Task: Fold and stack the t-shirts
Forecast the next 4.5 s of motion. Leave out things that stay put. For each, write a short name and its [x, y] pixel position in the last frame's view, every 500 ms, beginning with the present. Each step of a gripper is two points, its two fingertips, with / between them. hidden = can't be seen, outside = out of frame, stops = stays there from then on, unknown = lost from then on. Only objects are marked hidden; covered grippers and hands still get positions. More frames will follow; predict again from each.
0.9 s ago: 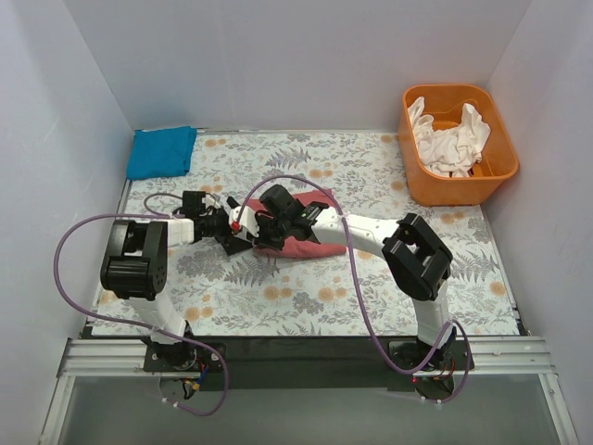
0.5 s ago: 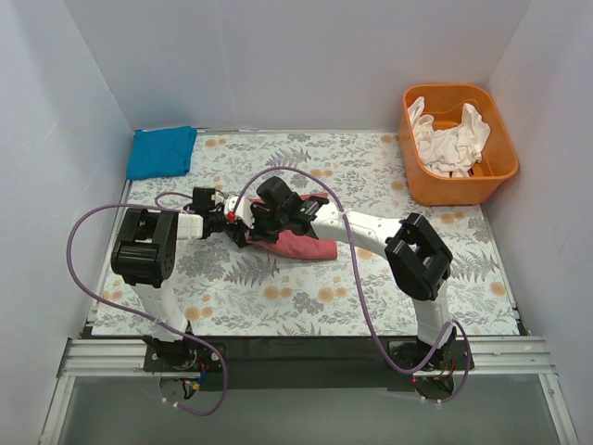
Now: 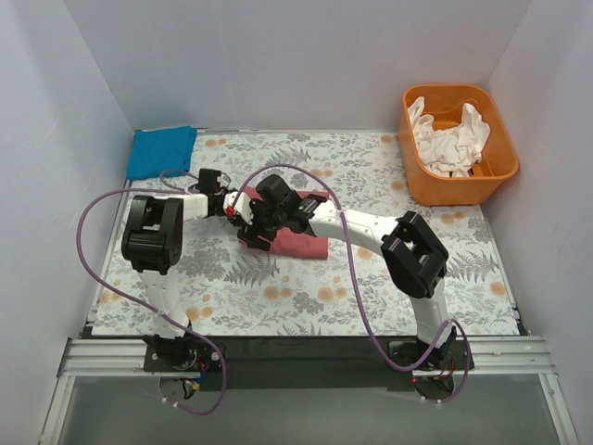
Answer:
red folded t-shirt: [286, 224] [243, 183] [216, 166] [193, 144] [186, 137] [179, 134] [171, 133] [171, 146] [165, 147] [160, 148]
robot's left gripper: [264, 219]/[265, 217] [227, 177]/[229, 176] [198, 156]/[200, 156] [176, 133]/[179, 133] [170, 119]/[173, 119] [162, 124]/[165, 124] [153, 119]/[155, 120] [134, 123]/[153, 128] [130, 114]/[157, 120] [235, 162]/[260, 170]
robot's right gripper: [249, 245]/[252, 225] [283, 215]/[295, 187] [295, 224]/[306, 196] [295, 224]/[306, 196] [296, 226]/[306, 198] [296, 227]/[307, 199] [296, 229]/[306, 201] [296, 230]/[306, 202] [297, 231]/[307, 204] [319, 207]/[336, 184]

